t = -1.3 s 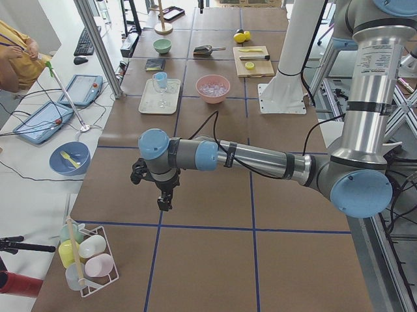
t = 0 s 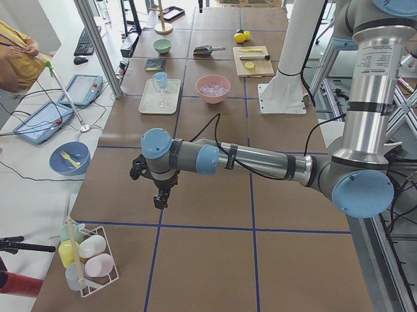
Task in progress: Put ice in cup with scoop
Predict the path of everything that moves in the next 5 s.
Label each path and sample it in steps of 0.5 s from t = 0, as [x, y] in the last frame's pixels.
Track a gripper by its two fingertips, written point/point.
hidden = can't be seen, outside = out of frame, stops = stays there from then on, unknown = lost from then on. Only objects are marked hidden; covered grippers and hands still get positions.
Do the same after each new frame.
robot's left gripper: [165, 205]/[175, 184] [161, 198]/[173, 178] [158, 184]/[171, 166] [156, 170]/[168, 152] [172, 139]/[185, 125] [176, 140]/[190, 128] [179, 141]/[192, 129] [191, 113]/[203, 102] [198, 104]/[210, 93] [200, 105]/[213, 97] [205, 107]/[220, 106]
robot's right gripper: [204, 13]/[203, 8] [204, 16]/[203, 11] [203, 19]/[201, 14] [202, 19]/[201, 14] [203, 21]/[202, 17] [205, 24]/[204, 20] [208, 27]/[206, 23] [212, 32]/[213, 27] [216, 35]/[217, 30] [218, 35]/[219, 30] [221, 36]/[221, 31]

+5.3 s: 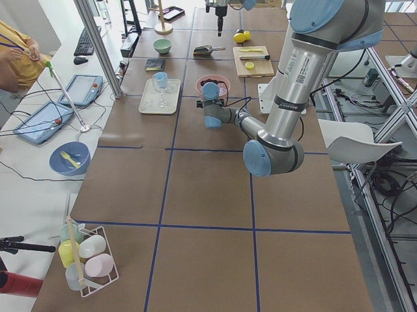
robot's right gripper: [221, 37]/[221, 31] [222, 38]/[222, 32] [222, 44]/[222, 37] [220, 51]/[222, 44] [220, 54]/[221, 47] [220, 53]/[221, 50] [221, 49]/[221, 47] [221, 42]/[220, 41] [222, 47]/[220, 46] stops

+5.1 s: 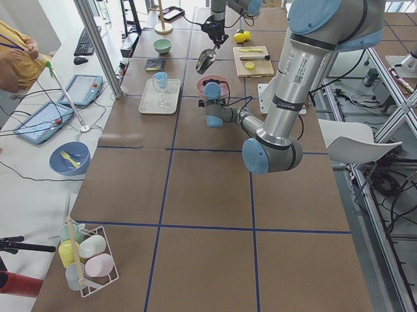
metal scoop: [207, 58] [209, 59] [211, 61] [214, 63] [214, 65] [215, 68] [214, 73] [215, 75] stops
robot's right gripper: [220, 48]/[217, 46] [218, 43]/[215, 42] [220, 42]/[216, 41] [219, 43]/[216, 42] [219, 45]/[216, 45] [220, 50]/[216, 49] [219, 55]/[216, 55] [219, 58]/[215, 58] [219, 59]/[216, 59] [219, 62]/[216, 62] [218, 63]/[215, 63]

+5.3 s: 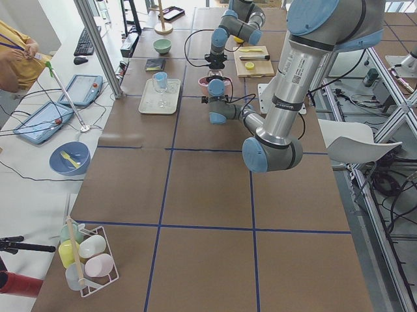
metal scoop: [216, 78] [215, 78] [215, 79] [215, 78] [214, 77] [214, 76] [214, 74] [213, 71] [209, 67] [201, 62] [193, 57]
robot's right gripper: [218, 64]/[215, 64] [218, 66]/[215, 66] [218, 67]/[214, 67] [217, 69]/[214, 69] [217, 68]/[214, 68] [217, 68]/[214, 68] [218, 68]/[214, 68] [217, 65]/[214, 65] [215, 62]/[212, 62] [210, 56]/[207, 56] [205, 51]/[203, 50]

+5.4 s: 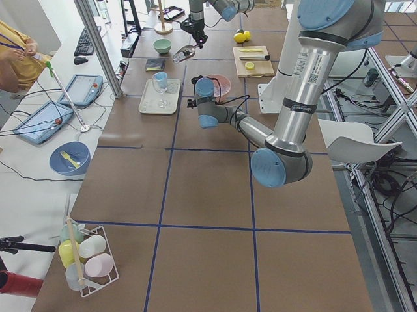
metal scoop: [186, 53] [181, 55] [177, 58] [173, 61] [171, 60] [170, 58] [171, 55] [172, 52] [177, 47] [187, 40] [194, 39]
robot's left gripper: [193, 106]/[209, 105] [191, 111]/[207, 109] [191, 111]/[207, 109] [191, 110]/[207, 109] [191, 111]/[207, 110] [191, 111]/[207, 110] [191, 111]/[207, 110] [191, 111]/[207, 110] [187, 113]/[203, 111] [177, 119]/[194, 119] [175, 139]/[193, 137]
robot's right gripper: [203, 48]/[201, 47] [197, 52]/[195, 50] [193, 55]/[192, 54] [192, 56]/[190, 54] [190, 53]/[189, 51] [189, 49]/[187, 47] [189, 47]/[187, 45] [189, 46]/[187, 44] [194, 41]/[193, 39] [204, 39]/[204, 37] [215, 42]/[215, 41]

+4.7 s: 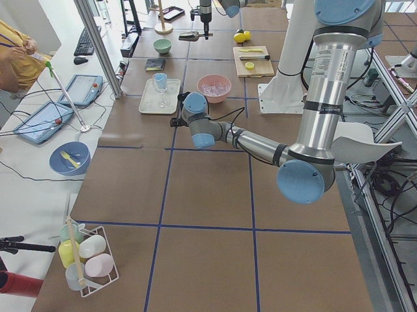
metal scoop: [192, 36] [196, 41] [200, 46] [204, 51] stops
robot's left gripper: [177, 127]/[194, 126] [174, 146]/[192, 143] [172, 156]/[190, 150] [166, 171]/[183, 162] [156, 199]/[171, 182] [162, 220]/[171, 197] [163, 219]/[172, 196] [167, 212]/[175, 189] [169, 215]/[177, 192] stops
robot's right gripper: [209, 40]/[209, 38] [219, 49]/[219, 47] [220, 54]/[221, 51] [214, 44]/[215, 38] [205, 25]/[207, 19] [203, 18]/[205, 13] [205, 19]/[207, 14] [207, 20]/[208, 15] [207, 18]/[209, 13] [208, 12]/[209, 8] [208, 11]/[209, 6]

